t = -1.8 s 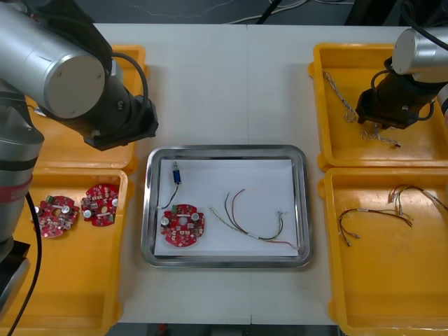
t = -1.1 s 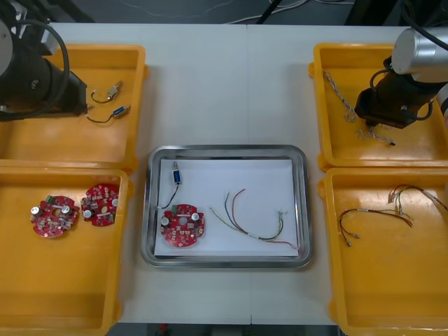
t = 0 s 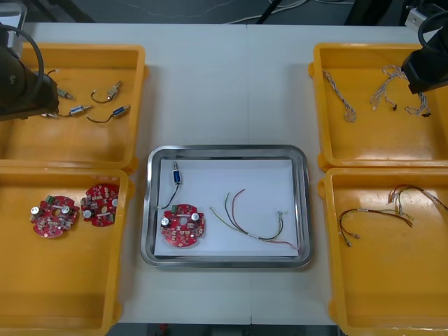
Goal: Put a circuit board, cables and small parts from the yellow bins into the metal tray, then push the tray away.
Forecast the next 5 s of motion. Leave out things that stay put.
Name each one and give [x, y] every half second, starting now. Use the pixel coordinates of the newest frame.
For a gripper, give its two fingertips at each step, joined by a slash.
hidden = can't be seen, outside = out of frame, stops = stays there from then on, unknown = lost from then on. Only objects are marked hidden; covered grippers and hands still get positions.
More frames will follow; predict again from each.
white twisted cable: [412, 94] [378, 102] [326, 126] [287, 158] [259, 173] stops
robot's left gripper: [54, 110]/[28, 115] [53, 104]/[26, 108] [51, 98]/[25, 103] [36, 102]/[11, 110] [17, 95]/outside [11, 78]/outside [28, 87]/[9, 102] [34, 94]/[16, 108] [39, 97]/[22, 111] [41, 103]/[25, 117] [44, 105]/[28, 119]
robot's right gripper: [413, 91]/[413, 91] [383, 102]/[383, 101] [333, 127]/[333, 126] [292, 163]/[292, 162] [260, 180]/[260, 180] [257, 184]/[257, 183] [257, 188]/[258, 186] [258, 195]/[264, 175] [264, 187]/[273, 166] [274, 155]/[296, 145] [314, 131]/[339, 129]

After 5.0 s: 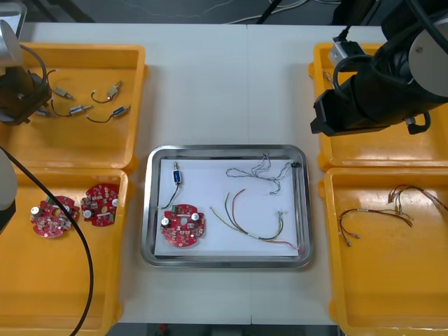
small blue solenoid with black lead: [39, 112] [39, 112] hidden hidden [42, 105] [43, 99] [51, 95] [88, 103] [133, 120] hidden hidden
robot's left gripper: [44, 105]/[28, 119] [49, 108]/[34, 122] [48, 114]/[43, 118] [52, 119]/[47, 123] [52, 105]/[46, 110] [42, 101]/[36, 106] [57, 93]/[49, 96] [99, 101]/[91, 104] [141, 119]/[133, 122] [160, 155]/[152, 156] [178, 170]/[170, 170]
robot's right gripper: [314, 131]/[339, 129] [361, 139]/[387, 140] [388, 157]/[414, 161] [403, 172]/[429, 177] [411, 178]/[438, 184] stops

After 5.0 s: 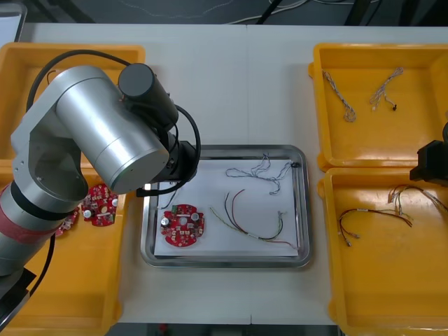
robot's left gripper: [178, 170]/[170, 170] [195, 176]/[188, 176] [195, 184]/[188, 184] [199, 189]/[192, 189] [200, 189]/[193, 189] [201, 189]/[192, 189] [203, 191]/[182, 191] [186, 186]/[162, 189] [148, 166]/[122, 169] [72, 164]/[43, 166] [50, 181]/[21, 179]
robot's right gripper: [412, 178]/[439, 184] [412, 178]/[439, 184] [412, 178]/[439, 184] [412, 178]/[439, 184] [412, 178]/[439, 184] [412, 178]/[439, 184] [412, 178]/[439, 184] [412, 178]/[439, 184] [412, 178]/[440, 184] [381, 191]/[407, 192] [326, 212]/[348, 205]

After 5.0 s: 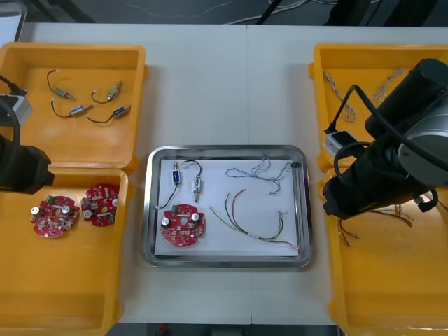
white twisted cable: [262, 173] [262, 173] hidden [262, 173] [262, 173] [262, 173] [262, 170] [262, 165] [262, 161] [261, 142] [260, 122]
small blue solenoid with black lead: [195, 180] [195, 180] [195, 180] [195, 180] [195, 180] [195, 180] [196, 175] [196, 170] [197, 164] [197, 145] [198, 126]
metal tray with white liner: [226, 207] [226, 207] [226, 207] [226, 207] [226, 207] [226, 207] [226, 202] [226, 196] [225, 190] [225, 170] [225, 149]
round red circuit board: [183, 225] [183, 225] [183, 225] [183, 225] [183, 225] [183, 225] [182, 220] [181, 213] [181, 207] [181, 186] [184, 165]
small blue solenoid with black lead: [174, 182] [174, 182] [174, 182] [174, 182] [174, 182] [174, 182] [174, 177] [174, 171] [174, 165] [175, 146] [177, 127]
multicoloured wire harness: [252, 223] [252, 223] [252, 223] [252, 223] [252, 223] [252, 223] [251, 219] [250, 214] [249, 209] [249, 188] [249, 165]
robot's left gripper: [50, 181]/[21, 179] [55, 181]/[27, 181] [52, 181]/[25, 180] [52, 181]/[24, 180] [49, 189]/[21, 189] [49, 193]/[21, 192] stops
robot's right gripper: [326, 212]/[348, 205] [292, 221]/[311, 207] [243, 234]/[258, 215] [222, 258]/[233, 235] [223, 274]/[230, 249] [225, 276]/[229, 251] [227, 275]/[231, 250] [228, 264]/[228, 257] [224, 250]/[225, 243] [223, 227]/[224, 220] [225, 202]/[226, 196]

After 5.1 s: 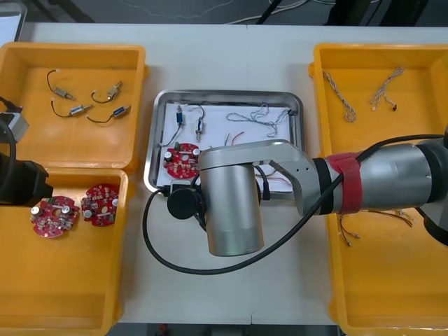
white twisted cable: [260, 118] [261, 101] [262, 83] [262, 70] [267, 56] [264, 47] [261, 46] [261, 46] [261, 46] hidden hidden
small blue solenoid with black lead: [199, 122] [201, 105] [203, 88] [205, 74] [211, 59] [208, 49] stops
metal tray with white liner: [225, 144] [228, 125] [229, 107] [232, 91] [236, 76] [232, 65] stops
round red circuit board: [184, 161] [188, 143] [190, 124] [194, 109] [199, 92] [195, 80] [192, 78] stops
small blue solenoid with black lead: [177, 123] [179, 107] [182, 89] [185, 75] [191, 60] [188, 49] stops
multicoloured wire harness: [249, 161] [251, 142] [252, 123] [253, 107] [257, 93] [253, 82] [251, 81] [251, 81] [251, 81] hidden hidden
robot's right gripper: [226, 198]/[226, 192] [231, 176]/[231, 171] [229, 156]/[229, 151] [232, 140]/[232, 135] [238, 121]/[238, 117] [229, 109]/[230, 104] [226, 115]/[228, 95] [231, 120]/[233, 99] [230, 129]/[232, 106] [241, 130]/[252, 107] [293, 136]/[315, 121]

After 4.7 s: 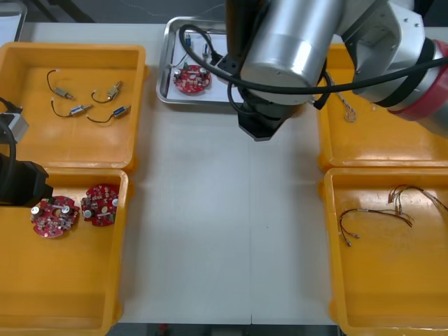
robot's right gripper: [257, 132]/[274, 112] [314, 141]/[338, 129] [368, 149]/[396, 144] [403, 168]/[432, 169] [421, 180]/outside [407, 187]/[435, 187] [400, 199]/[426, 200] [405, 201]/[431, 202] stops

